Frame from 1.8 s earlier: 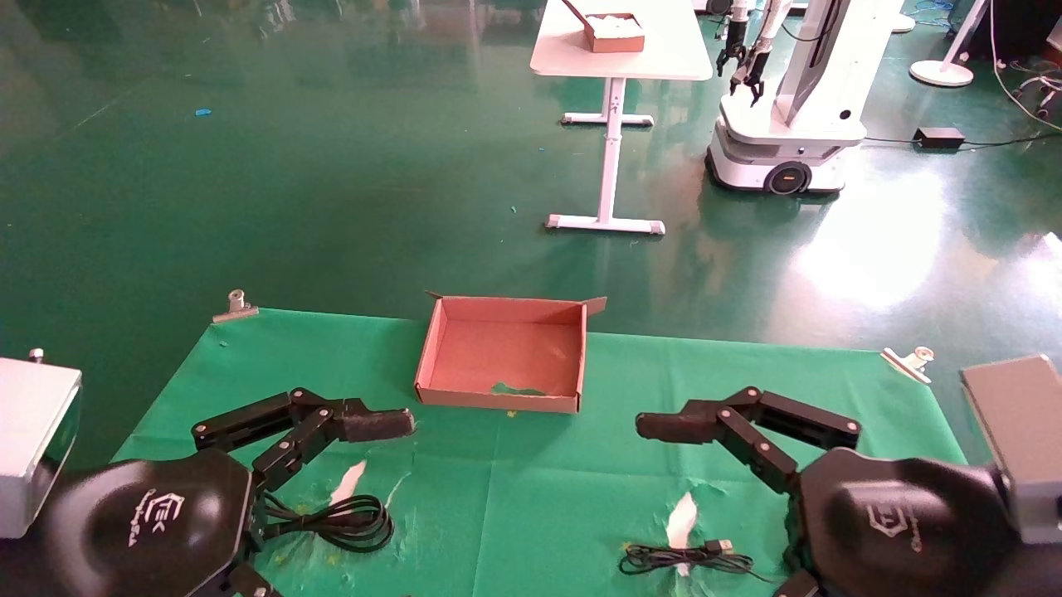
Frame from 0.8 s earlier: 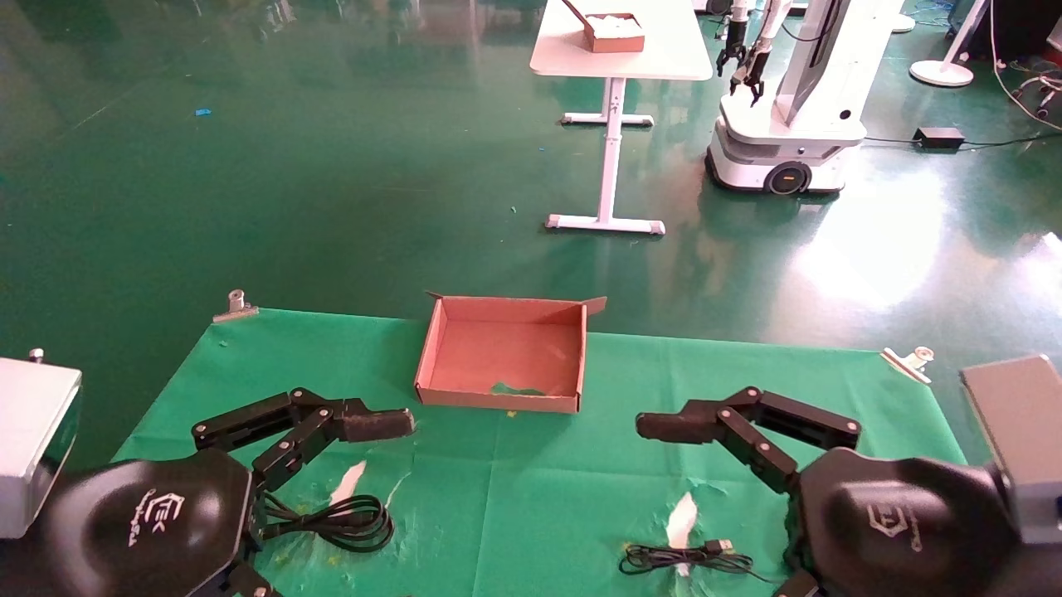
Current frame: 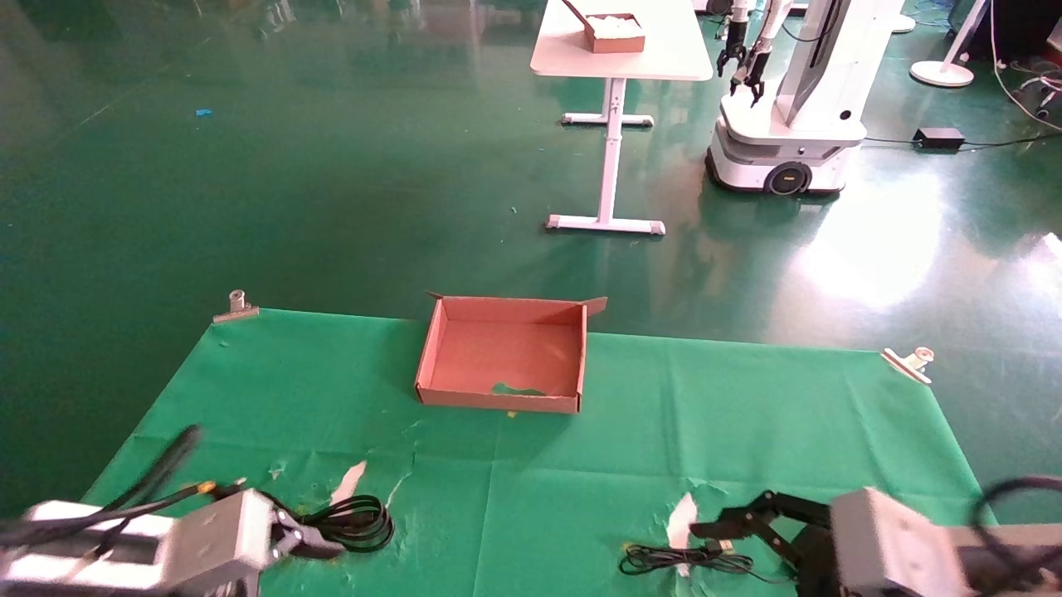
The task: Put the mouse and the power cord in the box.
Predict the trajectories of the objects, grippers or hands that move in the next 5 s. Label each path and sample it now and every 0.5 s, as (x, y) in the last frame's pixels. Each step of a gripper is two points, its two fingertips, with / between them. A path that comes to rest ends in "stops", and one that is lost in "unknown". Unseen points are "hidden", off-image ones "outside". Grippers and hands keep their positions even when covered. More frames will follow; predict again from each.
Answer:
black coiled power cord: (312, 526) (312, 526) (312, 526) (312, 526) (312, 526) (312, 526) (312, 526) (312, 526) (310, 517) (308, 507) (306, 495)
robot's left gripper: outside/(348, 573) outside/(312, 547) (305, 553)/(303, 484) (306, 531)/(305, 468) (307, 532)/(306, 470) (307, 532)/(307, 469) (307, 532)/(307, 469) (308, 532)/(307, 470) (309, 527)/(308, 475) (311, 514)/(310, 488) (311, 503)/(311, 493)
robot's right gripper: outside/(696, 517) outside/(703, 510) outside/(727, 515) outside/(742, 525) outside/(752, 538) (702, 569)/(697, 495) (699, 572)/(691, 501) (698, 574)/(691, 504) (697, 571)/(691, 509) (693, 561)/(689, 521) (691, 541)/(690, 527)

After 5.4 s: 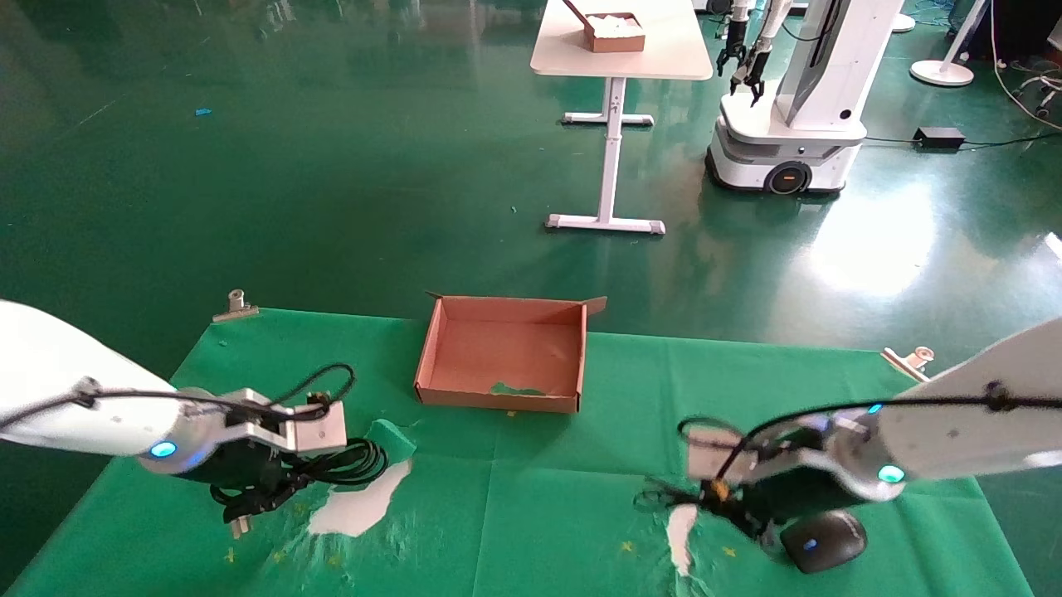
black coiled power cord: (302, 478) (426, 342) (487, 333) (507, 337) (533, 359) (539, 363) stops
black wired mouse: (823, 541) (831, 512) (838, 510) (782, 447) (746, 409) (629, 388) (488, 366) (502, 371) (517, 376) (522, 380) (523, 381)
robot's left gripper: (319, 470)/(319, 461) (425, 365)/(424, 356) (489, 338)/(489, 329) (492, 339)/(491, 326) (433, 325)/(426, 295) (305, 313)/(284, 265) (298, 318)/(275, 264) stops
robot's right gripper: (707, 492)/(707, 486) (740, 418)/(741, 413) (773, 402)/(774, 397) (768, 355)/(770, 350) (722, 296)/(724, 291) (590, 252)/(592, 247) (499, 295)/(500, 290) (530, 317)/(531, 313) (533, 318)/(534, 309) (531, 330)/(535, 301) (522, 380)/(537, 328)

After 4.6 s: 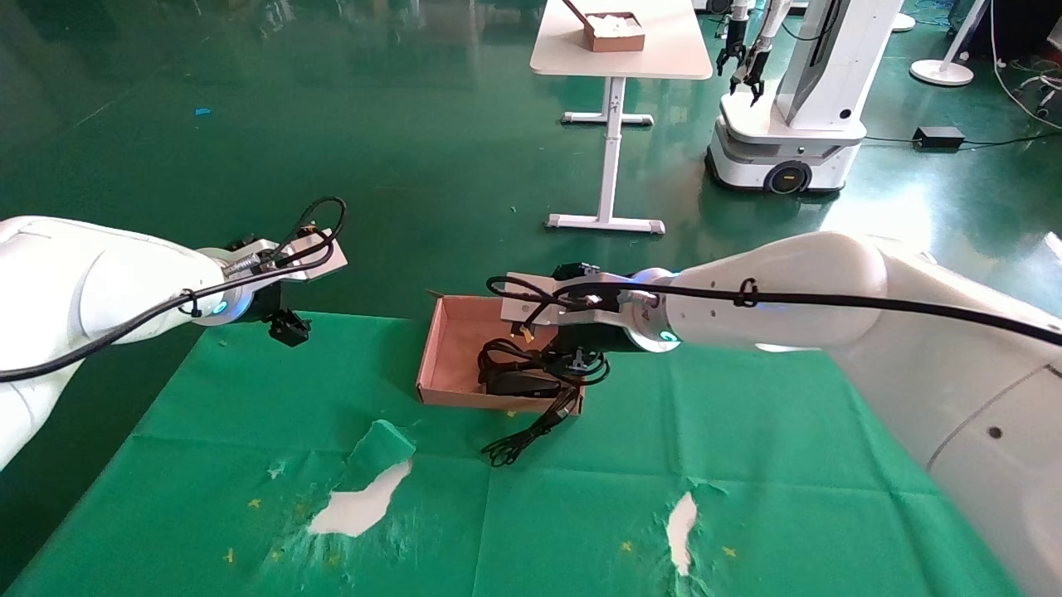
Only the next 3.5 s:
robot's left gripper: (298, 319)/(275, 265) (298, 319)/(274, 265) (303, 327)/(279, 273) (368, 415)/(340, 367) (440, 471)/(409, 424) (469, 486)/(442, 424) (429, 546)/(418, 429) outside/(390, 454)
robot's right gripper: (530, 336)/(536, 301) (520, 391)/(538, 337) (519, 429)/(547, 365) (548, 453)/(578, 377) (617, 525)/(634, 406) (648, 571)/(656, 428) stops

